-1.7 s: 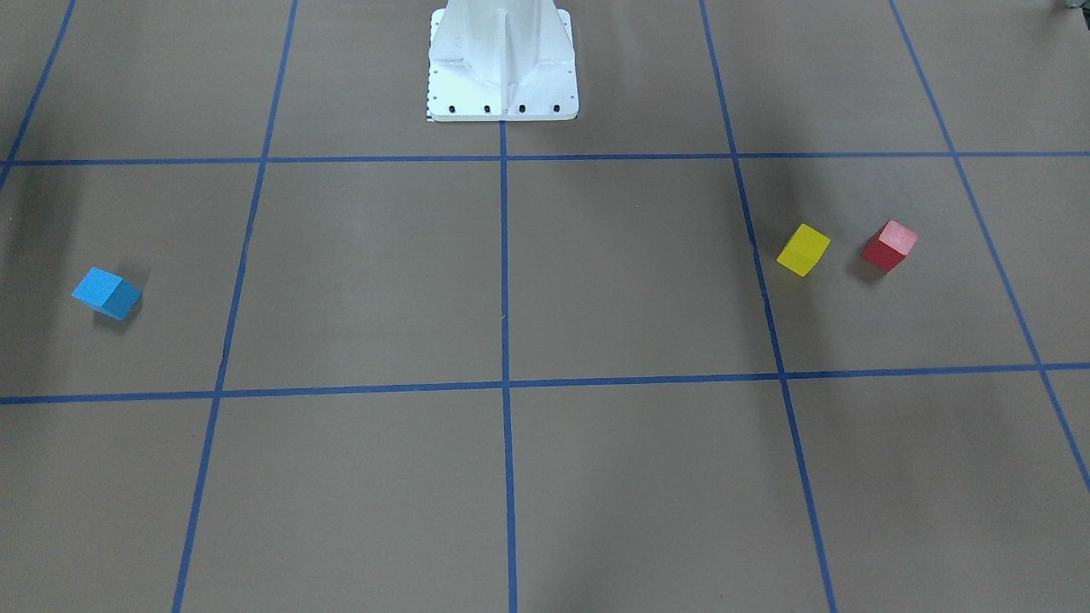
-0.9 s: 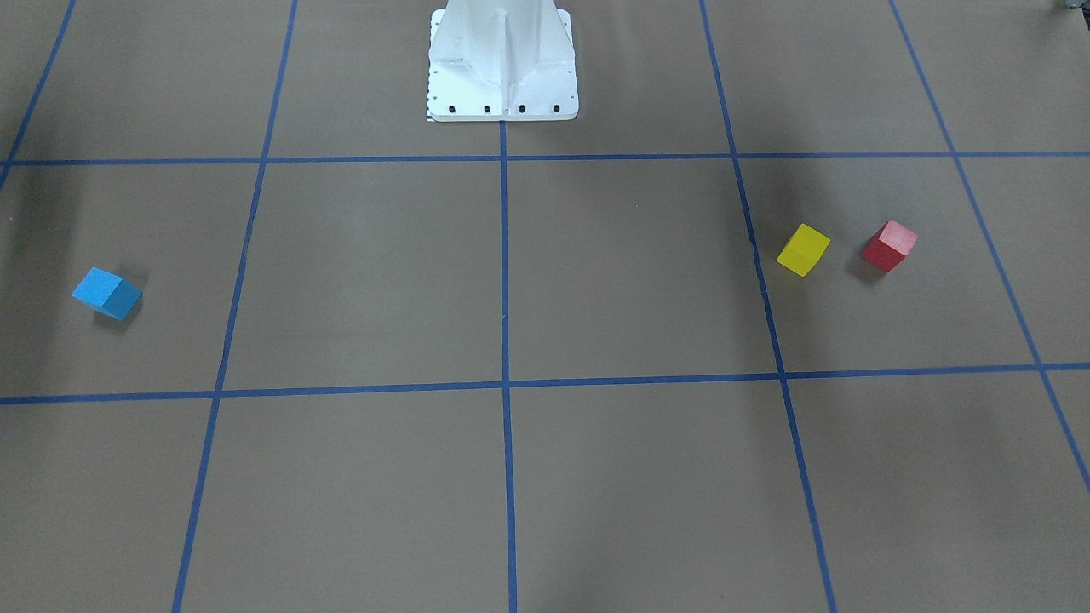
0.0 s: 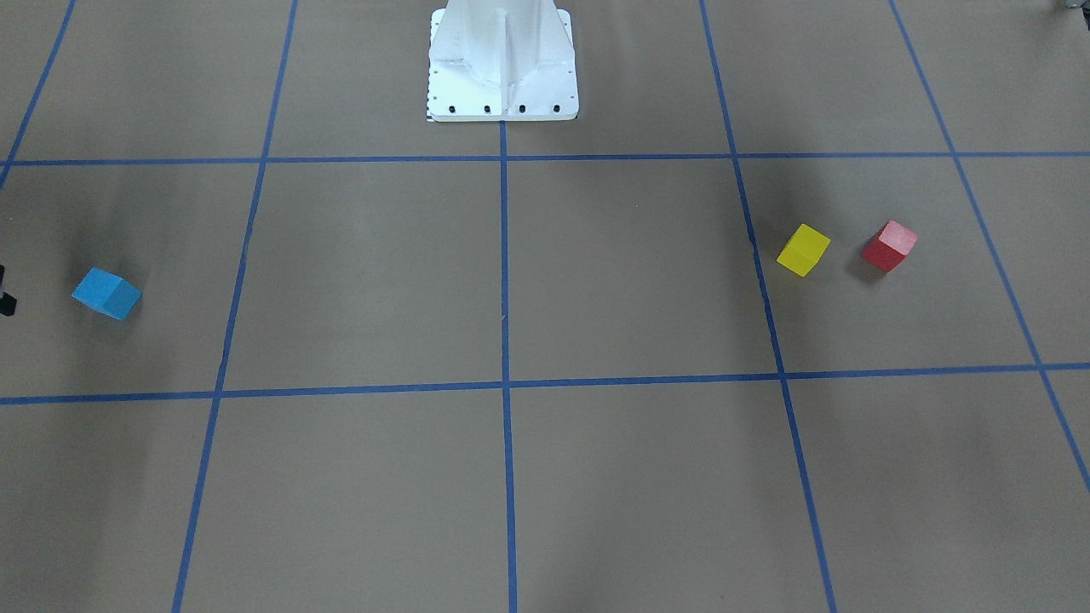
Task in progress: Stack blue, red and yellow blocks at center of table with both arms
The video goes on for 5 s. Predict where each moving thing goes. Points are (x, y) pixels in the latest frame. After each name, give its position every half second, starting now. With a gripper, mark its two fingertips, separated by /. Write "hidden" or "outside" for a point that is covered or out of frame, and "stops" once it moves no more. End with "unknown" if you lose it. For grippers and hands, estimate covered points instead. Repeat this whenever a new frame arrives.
blue block: (107, 293) (107, 293) (107, 293) (107, 293) (107, 293) (107, 293) (164, 314) (226, 337) (330, 334) (448, 323) (498, 318)
robot's right gripper: (23, 299)/outside (73, 302)/(10, 294) (98, 286)/(41, 273) (124, 274)/(67, 262) (125, 277)/(68, 264) (131, 286)/(78, 273) (135, 286)/(102, 278) (228, 314)/(191, 311) (409, 353)/(370, 355) (501, 324)/(464, 329) (517, 313)/(482, 318)

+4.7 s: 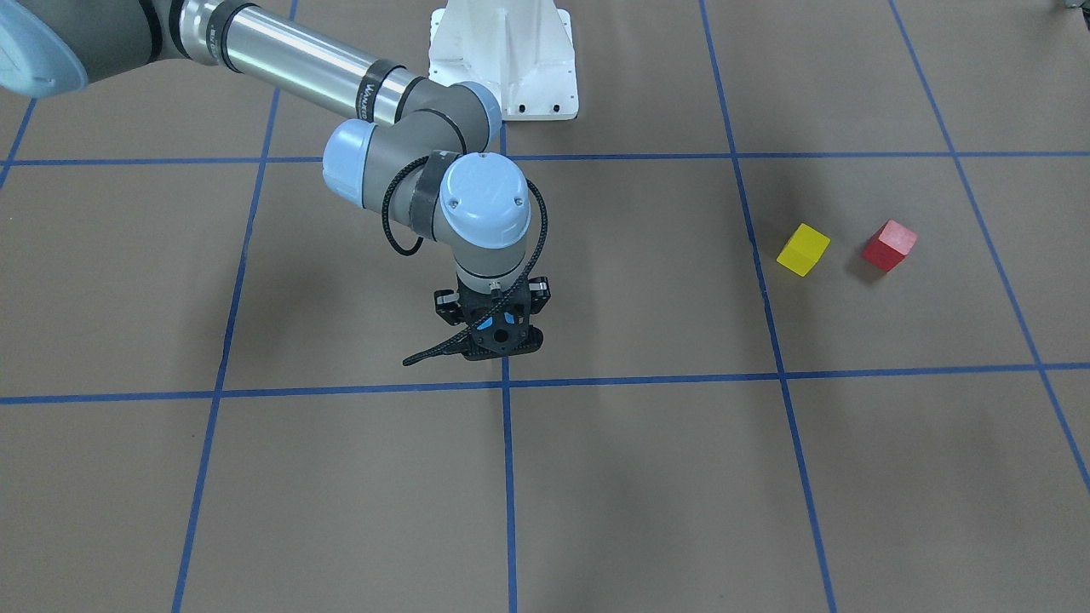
robot's left gripper: outside outside outside outside outside (1067, 266)/(1012, 276) (959, 252)/(904, 248) (935, 240)/(879, 216) (934, 247)/(880, 219) (934, 250)/(880, 223) (923, 249)/(871, 222)
robot's right gripper: (511, 318)/(475, 323) (522, 311)/(487, 315) (526, 307)/(492, 310) (535, 304)/(482, 310) (519, 314)/(454, 318) (412, 338)/(340, 344) (321, 350)/(245, 361) (287, 353)/(211, 364) (280, 353)/(205, 363) stops

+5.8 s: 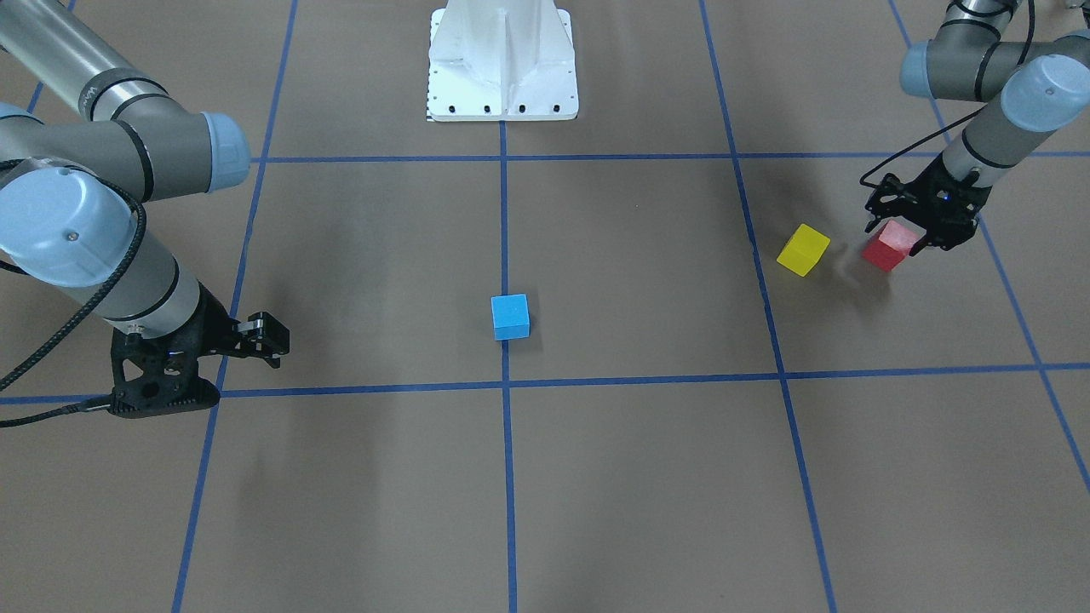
red block: (889, 245) (873, 244) (842, 245) (710, 259) (593, 270) (548, 276) (532, 285) (515, 294) stops
robot's left gripper: (913, 254)/(868, 230) (903, 250)/(873, 235) (863, 253)/(830, 239) (743, 268)/(706, 261) (604, 263)/(567, 264) (540, 279)/(503, 281) (529, 287)/(492, 290) (530, 292)/(494, 295) (529, 293)/(493, 295) (529, 293)/(493, 295) (542, 288)/(479, 292)
robot's right gripper: (275, 354)/(200, 363) (277, 354)/(202, 363) (275, 353)/(200, 362) (264, 354)/(189, 363) (261, 354)/(186, 363) (228, 358)/(151, 370) (142, 362)/(61, 375) (115, 360)/(34, 373) (109, 360)/(29, 372) stops

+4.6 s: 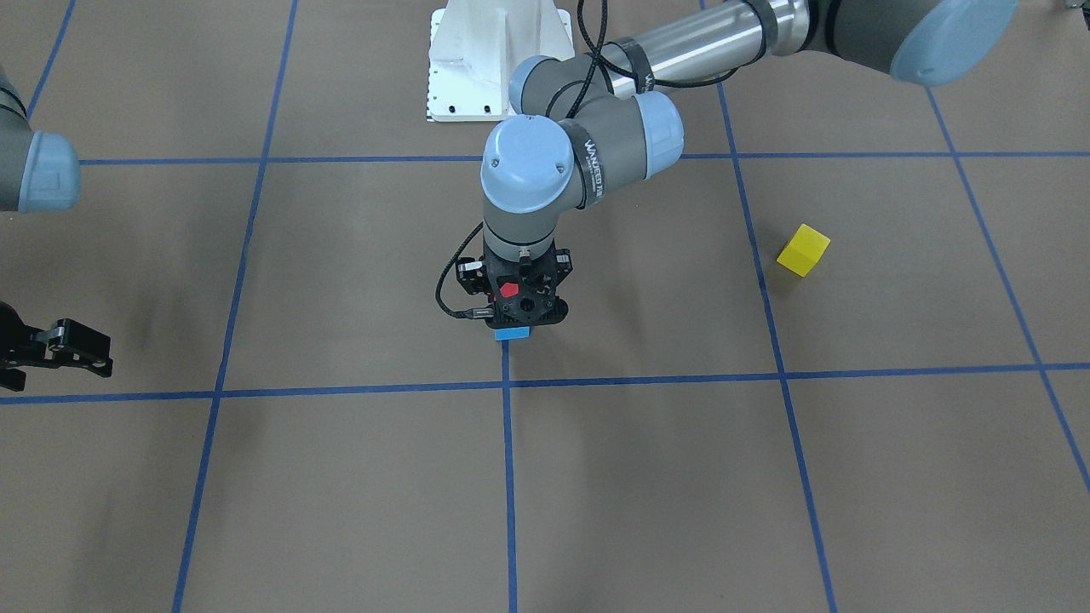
robot's left gripper: (530, 293)/(493, 295) (542, 288)/(479, 292) (575, 280)/(507, 280) (740, 242)/(672, 230) (836, 242)/(772, 223) (848, 270)/(790, 249) (838, 273)/(782, 252) (829, 271)/(774, 250) (833, 266)/(779, 246) (827, 264)/(777, 245) (814, 258)/(783, 246)
robot's right gripper: (108, 359)/(27, 371) (106, 360)/(25, 371) (72, 350)/outside outside outside outside stops

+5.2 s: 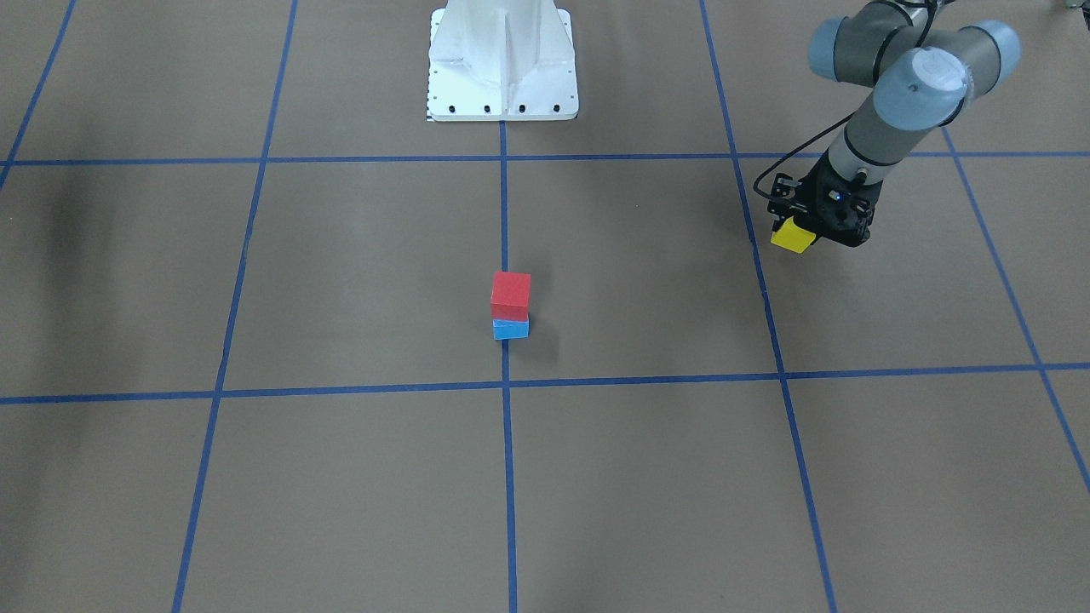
yellow block: (795, 232) (702, 240) (610, 249) (521, 257) (517, 264) (513, 270) (510, 274) stops
robot's left gripper: (807, 243)/(776, 231) (730, 218)/(694, 209) (616, 229)/(576, 224) (547, 267)/(508, 262) (537, 275)/(499, 269) (535, 282)/(497, 276) (530, 279)/(492, 273) (530, 281)/(492, 275) (529, 286)/(492, 281) (532, 287)/(483, 282) (539, 288)/(473, 281)

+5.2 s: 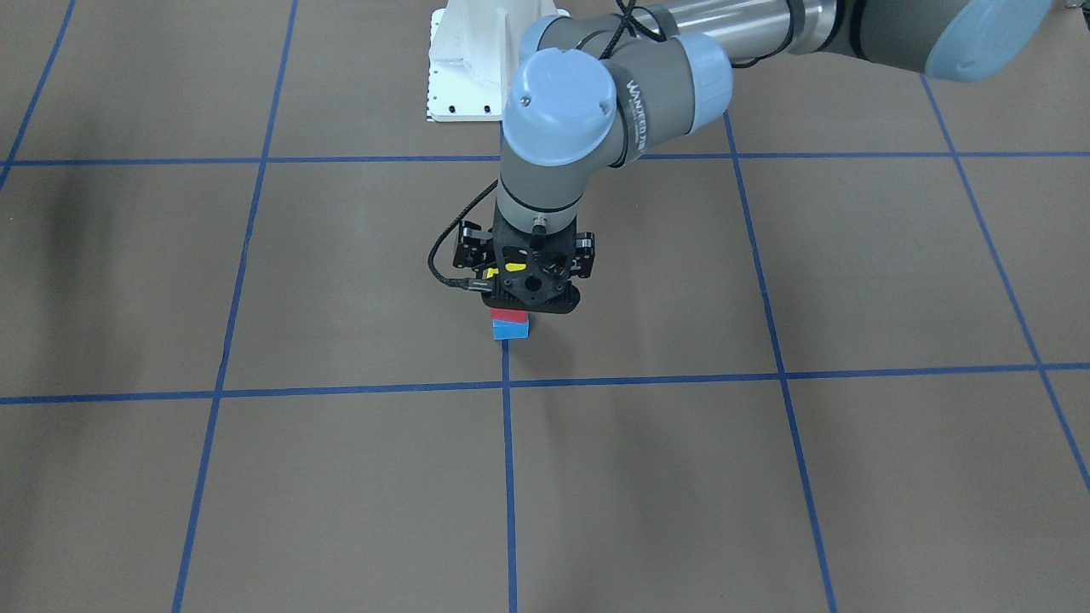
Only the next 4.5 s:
robot's left gripper: (554, 282)/(483, 275) (708, 214)/(636, 202) (968, 205)/(891, 193) outside outside outside outside stops

